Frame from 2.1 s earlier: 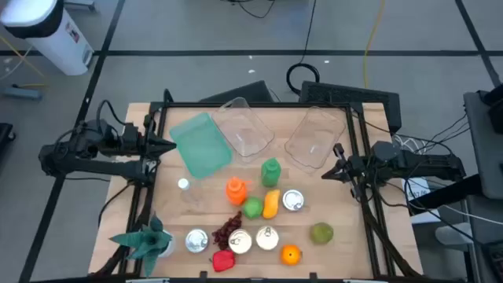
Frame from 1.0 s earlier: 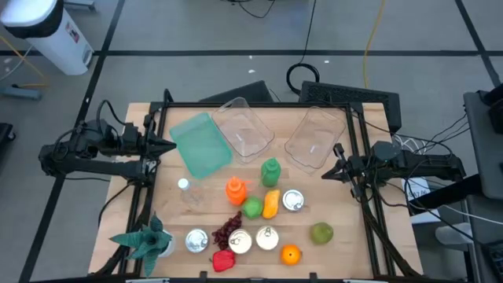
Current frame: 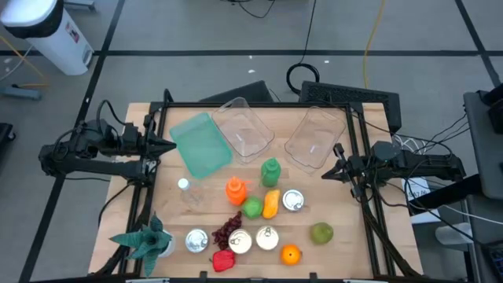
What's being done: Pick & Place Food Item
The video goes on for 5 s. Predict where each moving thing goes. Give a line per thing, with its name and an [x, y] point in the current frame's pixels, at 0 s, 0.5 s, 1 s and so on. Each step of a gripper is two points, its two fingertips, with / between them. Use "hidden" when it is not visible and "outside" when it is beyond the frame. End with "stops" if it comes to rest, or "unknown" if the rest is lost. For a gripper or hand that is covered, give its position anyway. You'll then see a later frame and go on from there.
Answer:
robot's left gripper: [178, 144]/[178, 146] [178, 144]/[178, 146] [178, 144]/[178, 146] [178, 144]/[178, 146] [176, 142]/[176, 144] [181, 150]/[181, 152] [181, 152]/[181, 154] [192, 148]/[192, 149] [188, 138]/[189, 139] stops
robot's right gripper: [322, 177]/[322, 177] [322, 177]/[322, 177] [322, 177]/[322, 177] [322, 176]/[322, 176] [322, 175]/[322, 175] [319, 174]/[319, 173] [320, 166]/[320, 166] [317, 158]/[317, 158] [292, 147]/[292, 147] [271, 158]/[271, 145] [269, 169]/[268, 157]

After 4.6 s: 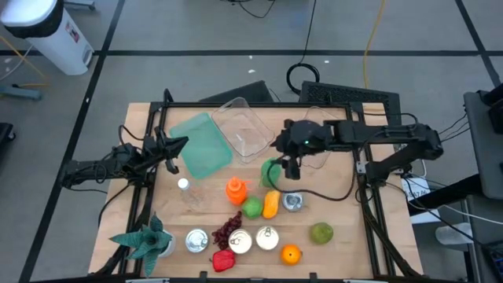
green bottle: [270, 172] [270, 172] [270, 172] [270, 172] [270, 172] [270, 172] [273, 163] [277, 151] [281, 139] [310, 120] [316, 123]
robot's right gripper: [270, 163]/[270, 149] [269, 169]/[268, 157] [268, 169]/[268, 158] [267, 167]/[267, 158] [266, 167]/[266, 157] [271, 166]/[271, 156] [269, 167]/[269, 158] [269, 164]/[269, 162] [293, 124]/[294, 122] [328, 99]/[329, 98] [322, 109]/[324, 108]

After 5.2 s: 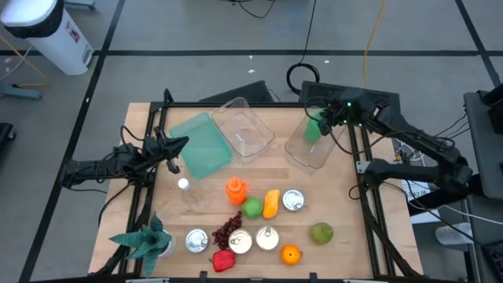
robot's right gripper: [320, 112]/[322, 110] [320, 112]/[322, 111] [317, 109]/[325, 102] [301, 138]/[305, 123] [288, 189]/[286, 166] [290, 210]/[286, 187] [292, 213]/[288, 191] [294, 209]/[291, 188] stops

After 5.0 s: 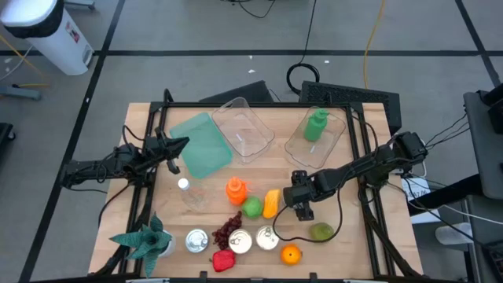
robot's right gripper: [295, 210]/[293, 190] [295, 210]/[292, 189] [292, 205]/[289, 184] [292, 200]/[293, 180] [293, 203]/[292, 183] [294, 204]/[293, 187] [291, 202]/[291, 194] [292, 202]/[292, 197] [294, 203]/[294, 199] [295, 204]/[295, 204] [290, 201]/[290, 201]

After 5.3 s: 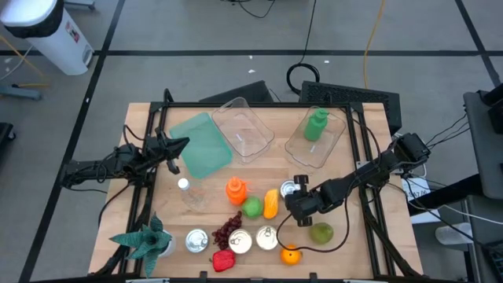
silver can: [291, 190] [291, 191] [292, 191] [292, 189] [292, 189] [292, 189] [292, 188] [291, 186] [291, 182] [290, 178] [289, 177]
robot's left gripper: [189, 138]/[190, 140] [189, 138]/[189, 139] [189, 144]/[189, 145] [206, 137]/[206, 138] [251, 151]/[251, 153] [268, 174]/[268, 176] [277, 179]/[277, 181] [284, 173]/[282, 187] [286, 170]/[284, 188] [286, 171]/[283, 188] [283, 170]/[280, 187]
robot's right gripper: [290, 201]/[290, 201] [290, 200]/[290, 200] [291, 198]/[291, 198] [290, 197]/[290, 197] [292, 193]/[292, 193] [292, 192]/[292, 192] [292, 191]/[292, 191] [291, 188]/[291, 188] [291, 185]/[291, 185] [288, 182]/[288, 182] [286, 178]/[286, 178]

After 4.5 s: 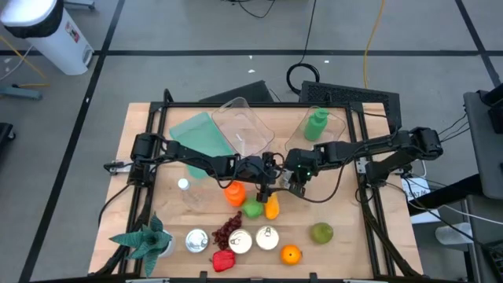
robot's right gripper: [288, 182]/[288, 182] [286, 178]/[286, 178] [282, 177]/[282, 177] [290, 182]/[290, 182] [300, 193]/[300, 193] [294, 193]/[294, 193] [291, 193]/[291, 193] [289, 197]/[288, 190] [289, 193]/[288, 189] [290, 191]/[290, 191] [292, 183]/[292, 183]

